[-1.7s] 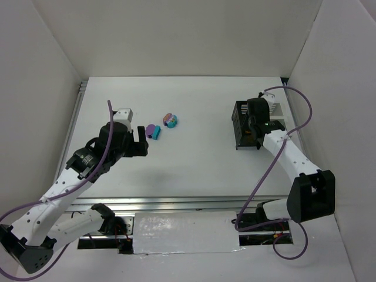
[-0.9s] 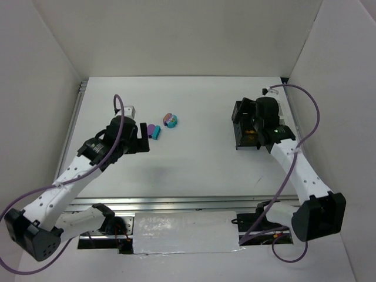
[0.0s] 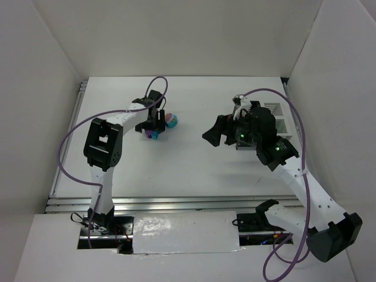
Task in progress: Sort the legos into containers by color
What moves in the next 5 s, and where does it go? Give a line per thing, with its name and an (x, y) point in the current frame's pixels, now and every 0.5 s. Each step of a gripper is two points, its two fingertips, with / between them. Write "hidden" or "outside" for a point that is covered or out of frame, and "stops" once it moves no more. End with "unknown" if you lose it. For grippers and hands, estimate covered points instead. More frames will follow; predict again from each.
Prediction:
purple rounded lego: (150, 131) (149, 136) (170, 136) (177, 140) (180, 143) (191, 142) (193, 150) (194, 152) (192, 151) (189, 149) (165, 129)
teal rectangular lego: (155, 133) (155, 137) (175, 139) (182, 146) (184, 151) (196, 149) (199, 156) (200, 159) (199, 157) (198, 154) (212, 129)
robot's left gripper: (142, 132)/(159, 132) (147, 131)/(160, 132) (171, 130)/(182, 139) (179, 138)/(187, 151) (178, 139)/(186, 152) (171, 125)/(184, 138) (184, 141)/(190, 154) (192, 147)/(194, 156) (190, 149)/(191, 155) (189, 147)/(190, 154) (164, 125)/(168, 130)
robot's right gripper: (203, 135)/(218, 131) (203, 135)/(218, 131) (198, 127)/(214, 130) (181, 140)/(193, 140) (176, 144)/(182, 144) (196, 137)/(199, 135) (198, 153)/(198, 147) (196, 152)/(195, 146) (197, 157)/(194, 145) (196, 156)/(195, 149) (206, 136)/(209, 132)

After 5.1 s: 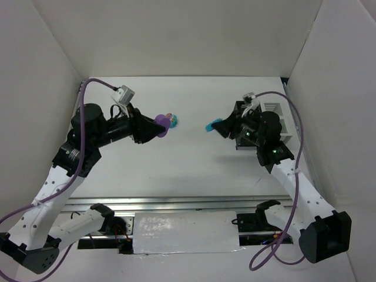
purple rounded lego: (162, 126) (153, 146) (154, 147) (161, 155) (163, 159) (161, 158) (162, 156) (164, 162) (163, 163) (163, 160) (193, 123)
teal rectangular lego: (214, 125) hidden (246, 114) hidden hidden hidden hidden hidden hidden hidden hidden
robot's left gripper: (160, 124)/(165, 128) (150, 145)/(156, 148) (151, 146)/(157, 149) (162, 151)/(164, 157) (165, 158)/(165, 165) (163, 156)/(164, 162) (164, 154)/(165, 160) (165, 159)/(165, 165) (164, 160)/(164, 167) (164, 159)/(163, 165) (150, 139)/(163, 146)
robot's right gripper: (213, 124)/(218, 122) (252, 101)/(259, 104) (247, 98)/(261, 104) (187, 130)/(191, 123) (171, 169)/(168, 158) (164, 160)/(165, 152) (164, 155)/(168, 146) (164, 152)/(168, 142) (164, 161)/(165, 148) (164, 162)/(164, 156) (193, 124)/(198, 121)

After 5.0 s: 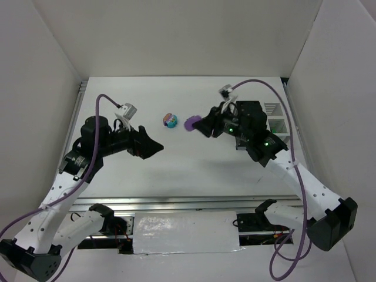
purple rounded lego: (193, 123) hidden hidden hidden hidden hidden hidden hidden hidden (270, 114) (270, 114)
teal rounded printed lego: (172, 122) (172, 122) (172, 122) (172, 122) (172, 122) (172, 122) (171, 122) (172, 126) (193, 140) (199, 158) (197, 162)
purple lego with orange print: (167, 118) (167, 118) (167, 118) (167, 118) (167, 118) hidden (167, 118) hidden (193, 135) (195, 151) (193, 154)
robot's left gripper: (150, 139)/(163, 146) (120, 138)/(140, 136) (121, 139)/(140, 137) (123, 140)/(142, 139) (129, 139)/(147, 136) (157, 121)/(174, 122) (163, 113)/(178, 116) (163, 122)/(175, 124) (189, 132)/(198, 144) (200, 148)/(205, 166) (199, 149)/(204, 167)
robot's right gripper: (193, 124)/(198, 121) (275, 110)/(281, 115) (276, 105)/(281, 110) (272, 98)/(283, 106) (247, 92)/(264, 102) (214, 122)/(229, 123) (212, 135)/(226, 133) (210, 134)/(223, 133) (209, 132)/(222, 134) (202, 147)/(213, 147) (193, 160)/(201, 160)

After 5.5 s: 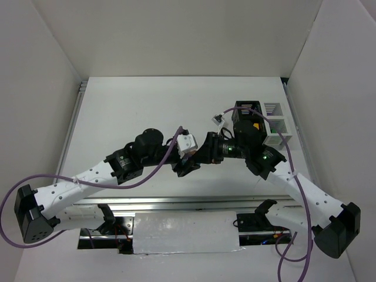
teal rounded printed lego: hidden (190, 169) (196, 173) (196, 179) (194, 174) (195, 168) (197, 165) (198, 163) hidden (257, 109) (258, 109)
purple lego with orange print: (190, 155) (192, 162) (193, 166) (196, 169) (194, 164) (194, 158) (184, 144) (165, 141) (143, 147) hidden hidden
robot's left gripper: (195, 148)/(201, 167) (184, 136)/(197, 154) (191, 159)/(196, 179) (196, 167)/(198, 174) (193, 163)/(195, 171) (194, 156)/(196, 164) (191, 152)/(195, 159) (153, 122)/(161, 126) (132, 151)/(141, 153) (122, 147)/(132, 147) (121, 147)/(131, 147)
robot's right gripper: (189, 159)/(193, 159) (191, 166)/(193, 161) (196, 173)/(194, 165) (197, 177)/(195, 170) (196, 180)/(192, 163) (194, 171)/(192, 161) (194, 172)/(192, 165) (214, 128)/(220, 128) (266, 102)/(273, 106) (261, 103)/(268, 107) (257, 103)/(264, 107)

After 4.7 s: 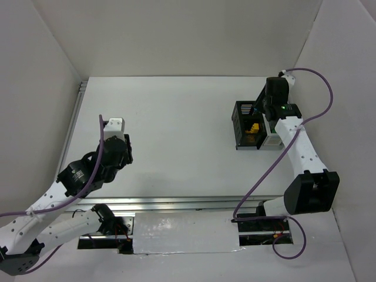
teal rounded printed lego: (257, 109) (258, 109) (258, 110) (256, 110) (256, 109) (262, 108) (271, 105) (273, 103) (267, 98) (261, 93) (261, 90)
robot's left gripper: (121, 147)/(131, 147) (121, 147)/(130, 147) (120, 146)/(129, 146) (120, 146)/(130, 146) (120, 146)/(129, 146) (119, 144)/(128, 144) (121, 144)/(130, 144) (123, 144)/(132, 144) (129, 84)/(138, 81) (134, 91)/(142, 88) (136, 100)/(144, 99)
robot's right gripper: (259, 103)/(266, 107) (258, 103)/(265, 107) (258, 105)/(265, 108) (256, 104)/(263, 108) (255, 104)/(262, 107) (257, 104)/(264, 107) (278, 95)/(285, 100) (275, 99)/(281, 103) (267, 90)/(273, 95) (261, 79)/(267, 83) (269, 88)/(276, 92)

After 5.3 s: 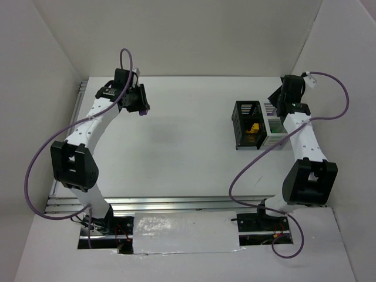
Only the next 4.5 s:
teal rounded printed lego: hidden (275, 100) (251, 103) (242, 106) (245, 108) (248, 113) (248, 113) (248, 113) (248, 113) hidden
purple lego with orange print: (144, 111) (133, 114) (148, 116) (152, 116) (157, 116) (166, 115) (180, 118) (182, 121) (180, 113) (179, 113)
robot's left gripper: (141, 109)/(148, 108) (131, 114)/(138, 111) (147, 116)/(153, 114) (150, 113)/(156, 111) (154, 117)/(160, 115) (164, 115)/(169, 114) (187, 119)/(185, 117) (186, 120)/(184, 118) (184, 113)/(183, 111) (185, 113)/(183, 109)
robot's right gripper: (274, 97)/(280, 102) (276, 96)/(282, 101) (248, 96)/(255, 99) (242, 102)/(249, 105) (245, 103)/(252, 106) (237, 97)/(250, 102) (183, 113)/(186, 114) (185, 111)/(190, 113) (185, 111)/(189, 114) (184, 109)/(186, 111)

